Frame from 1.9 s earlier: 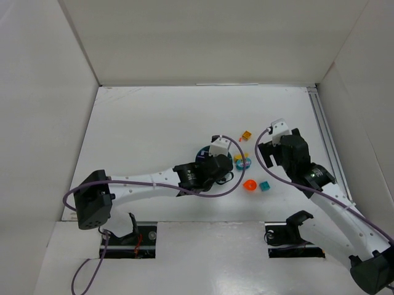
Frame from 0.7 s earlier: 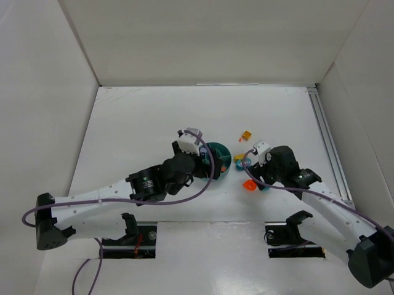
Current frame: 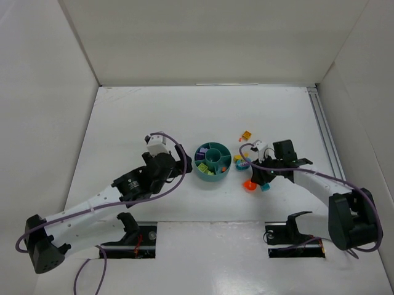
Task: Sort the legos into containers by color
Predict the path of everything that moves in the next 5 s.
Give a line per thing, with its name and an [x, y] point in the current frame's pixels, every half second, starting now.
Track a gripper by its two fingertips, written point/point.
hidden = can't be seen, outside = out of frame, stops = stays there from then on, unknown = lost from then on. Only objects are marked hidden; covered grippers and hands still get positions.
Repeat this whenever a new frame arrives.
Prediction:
round orange lego: [249, 185] [249, 185] [252, 173] [230, 155] hidden hidden hidden [222, 170] stops
robot's left gripper: [168, 162]/[190, 158] [163, 159]/[184, 154] [160, 154]/[181, 148] [162, 152]/[182, 147] [162, 155]/[181, 150] [162, 155]/[181, 150] [161, 155]/[181, 150] [161, 155]/[181, 150] [160, 149]/[180, 143] [160, 146]/[179, 139] [161, 146]/[181, 140]
robot's right gripper: [251, 180]/[256, 176] [250, 181]/[251, 180] [254, 168]/[254, 168] [231, 149]/[231, 149] [223, 149]/[223, 149] [222, 153]/[222, 153] [224, 156]/[224, 153] [225, 157]/[226, 152] [248, 135]/[257, 128] [238, 149]/[246, 145] [237, 145]/[244, 143]

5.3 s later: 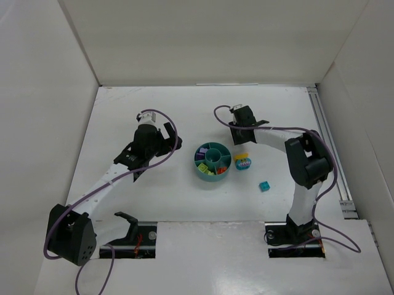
robot's left gripper: [161, 146]/[181, 140] [161, 146]/[181, 140] [161, 149]/[180, 143] [162, 149]/[180, 143] [162, 151]/[180, 145] [162, 151]/[180, 145] [163, 154]/[181, 148] [163, 154]/[182, 147] [163, 153]/[182, 146] [164, 152]/[182, 145] [166, 151]/[184, 145]
robot's right gripper: [236, 141]/[241, 139] [239, 140]/[240, 140] [237, 129]/[238, 129] [224, 150]/[224, 149] [223, 155]/[224, 153] [220, 159]/[224, 152] [238, 144]/[253, 136] [238, 143]/[254, 140] [239, 137]/[253, 137] [243, 135]/[252, 135] [227, 131]/[235, 126]

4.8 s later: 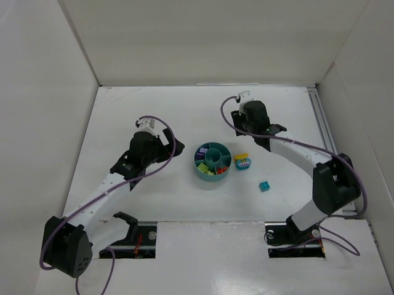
long yellow lego: [241, 157] [241, 157] [241, 157] [241, 157] [241, 157] [241, 157] hidden hidden hidden [241, 142] [229, 151]
oval teal printed lego: [243, 163] [243, 163] [243, 163] [243, 163] [243, 163] [243, 163] [243, 163] [243, 163] hidden [245, 149] [236, 155]
robot's left gripper: [165, 151]/[183, 145] [167, 151]/[184, 145] [167, 151]/[185, 146] [167, 151]/[185, 146] [192, 149]/[211, 154] [209, 147]/[228, 156] [206, 145]/[226, 154] [204, 145]/[225, 153] [203, 144]/[223, 152] [205, 141]/[223, 149] [224, 149]/[233, 161]
robot's right gripper: [236, 126]/[245, 123] [217, 140]/[225, 134] [215, 146]/[222, 139] [214, 147]/[223, 139] [237, 139]/[253, 131] [248, 168]/[265, 157] [237, 169]/[254, 160] [235, 166]/[250, 159] [239, 163]/[252, 158] [239, 154]/[250, 142] [228, 164]/[233, 147]

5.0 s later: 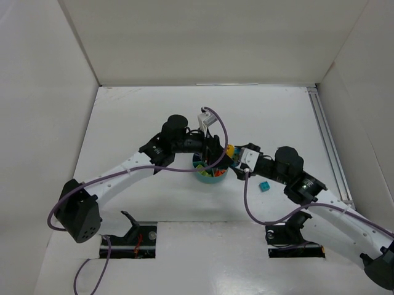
long yellow lego: [229, 152] [223, 155] [213, 150] [213, 141] [223, 141] [226, 143] [224, 146] [222, 151] [220, 153] [219, 152] hidden
robot's left gripper: [224, 149]/[233, 161] [227, 150]/[230, 153] [219, 147]/[221, 150] [214, 135]/[216, 140] [227, 137]/[227, 141] [230, 139]/[231, 143] [228, 143]/[230, 147] [226, 144]/[228, 149] [223, 133]/[229, 149] [196, 129]/[208, 143] [173, 142]/[190, 148]
robot's right gripper: [228, 164]/[233, 147] [224, 165]/[229, 147] [227, 164]/[232, 147] [240, 157]/[249, 142] [255, 153]/[268, 142] [259, 161]/[272, 153] [257, 169]/[269, 161] [259, 163]/[271, 157] [258, 157]/[270, 148] [223, 162]/[229, 146] [213, 158]/[218, 143]

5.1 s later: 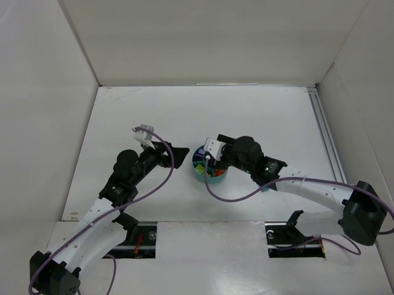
robot's left gripper: [171, 143]/[188, 148] [169, 144]/[187, 148] [169, 145]/[187, 149] [169, 145]/[187, 149] [172, 146]/[190, 151] [175, 148]/[191, 153] [175, 151]/[191, 156] [174, 150]/[191, 155] [174, 151]/[190, 156] stops
robot's right gripper: [211, 155]/[216, 140] [208, 158]/[213, 143] [207, 160]/[213, 142] [205, 161]/[210, 143] [212, 157]/[221, 139] [252, 180]/[271, 172] [254, 191]/[269, 185] [260, 188]/[266, 186] [227, 159]/[232, 153] [211, 156]/[215, 149] [207, 158]/[216, 141]

